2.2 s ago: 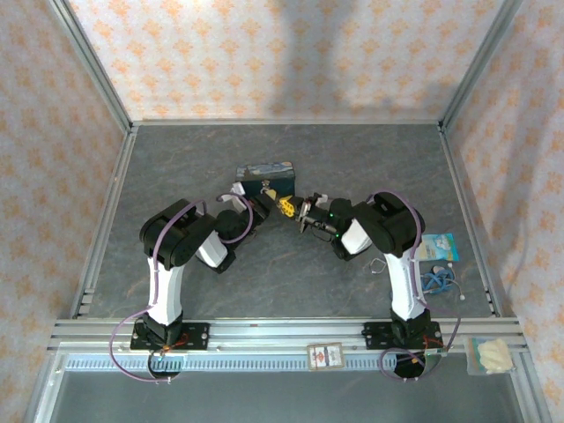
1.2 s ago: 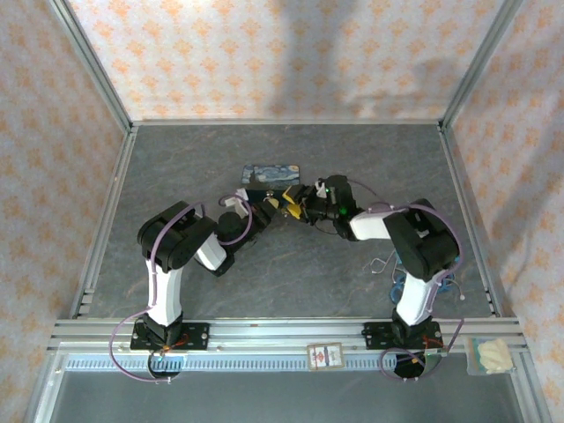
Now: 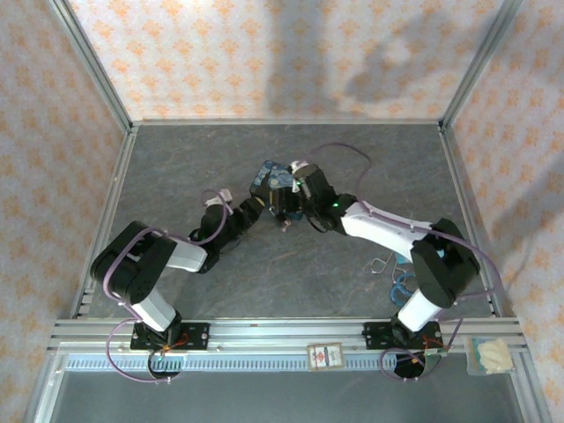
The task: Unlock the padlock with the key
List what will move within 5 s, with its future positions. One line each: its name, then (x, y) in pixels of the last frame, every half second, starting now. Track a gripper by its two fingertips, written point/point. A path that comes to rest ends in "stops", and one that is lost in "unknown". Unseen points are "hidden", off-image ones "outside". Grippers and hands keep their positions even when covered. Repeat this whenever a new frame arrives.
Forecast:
blue Starry Night tin box: (282, 189) (283, 188) (283, 185) (285, 182) (288, 179) (287, 179) (286, 176) (286, 177) (283, 177) stops
small black padlock: (280, 216) hidden hidden hidden hidden hidden (281, 201) (279, 201) stops
small silver key: (285, 226) hidden hidden hidden hidden hidden (289, 214) stops
robot's left gripper: (253, 211)/(261, 202) (231, 203)/(238, 193) (233, 202)/(239, 192) (235, 205)/(240, 195) (235, 204)/(239, 194) (238, 205)/(240, 195) (259, 211)/(262, 204) (267, 195)/(269, 189) (270, 197)/(272, 193) stops
robot's right gripper: (275, 196)/(289, 194) (267, 223)/(281, 217) (274, 217)/(287, 210) (280, 221)/(291, 214) (287, 212)/(289, 210) (288, 211)/(289, 210) (282, 206)/(283, 205) (282, 208)/(283, 208) (279, 208)/(280, 207) (278, 210)/(282, 207) (288, 184)/(305, 181)

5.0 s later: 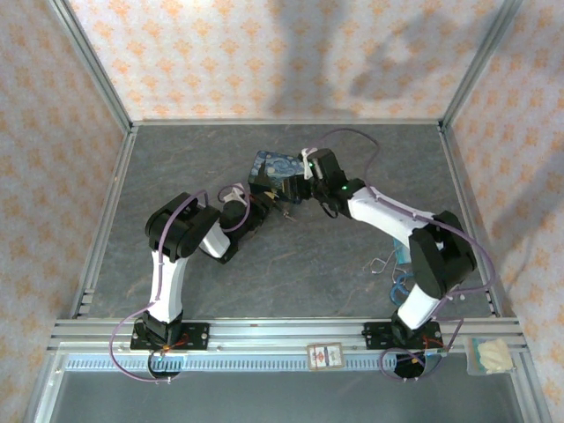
small black padlock: (277, 204) (275, 204) (269, 202) (256, 196) (243, 202) (230, 227) (227, 232) stops
small silver key: (290, 217) (289, 217) (284, 214) (267, 206) (252, 211) (238, 237) (234, 243) stops
robot's left gripper: (271, 195)/(271, 195) (269, 195)/(269, 195) (262, 194)/(262, 194) (250, 193)/(250, 193) (236, 191)/(236, 191) (225, 221)/(225, 221) (212, 225)/(227, 214) (162, 186)/(191, 172) (155, 201)/(186, 191) stops
robot's right gripper: (288, 184)/(304, 181) (292, 175)/(308, 180) (293, 176)/(307, 183) (296, 175)/(309, 183) (296, 155)/(322, 164) (318, 170)/(348, 176) (339, 174)/(370, 180) (395, 188)/(424, 201) (387, 192)/(415, 202) stops

